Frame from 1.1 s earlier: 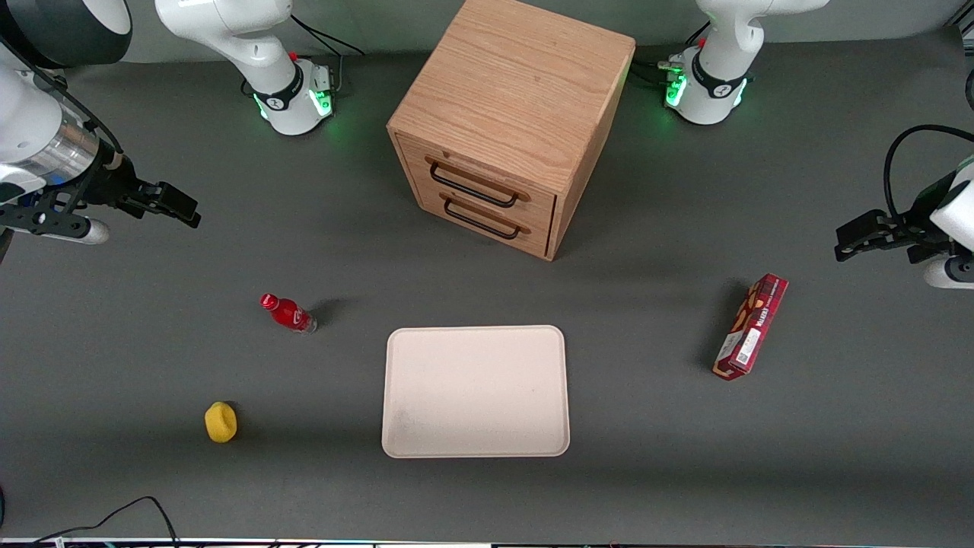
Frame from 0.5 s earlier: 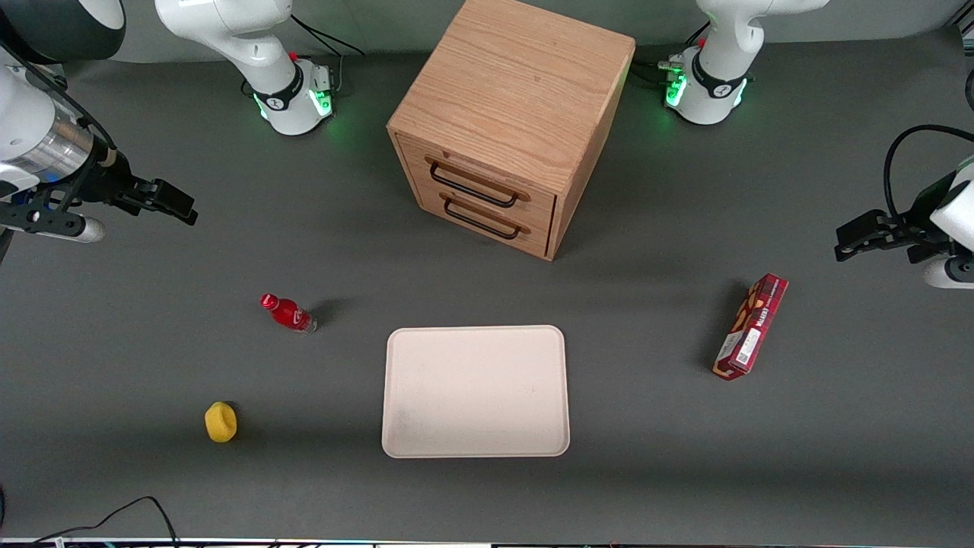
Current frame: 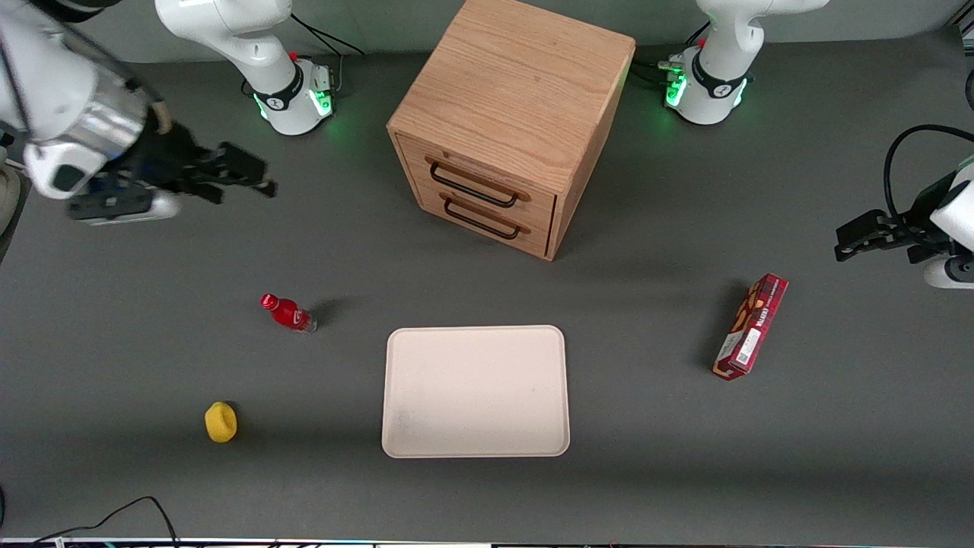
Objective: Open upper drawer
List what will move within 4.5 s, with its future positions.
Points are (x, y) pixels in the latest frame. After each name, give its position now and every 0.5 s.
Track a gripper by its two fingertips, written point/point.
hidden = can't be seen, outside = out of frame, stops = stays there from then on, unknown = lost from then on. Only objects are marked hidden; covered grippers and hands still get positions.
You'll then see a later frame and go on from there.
wooden upper drawer: (498, 134) (498, 134) (498, 134) (498, 134) (490, 152) (471, 194) (457, 220) (447, 238) stops
gripper: (223, 199)/(272, 193) (381, 208)/(425, 176) (438, 225)/(465, 183) (458, 228)/(483, 189) (456, 239)/(480, 200) (421, 296)/(449, 259) (397, 327)/(423, 288) (364, 363)/(390, 320) (287, 339)/(334, 294) (148, 241)/(206, 229)

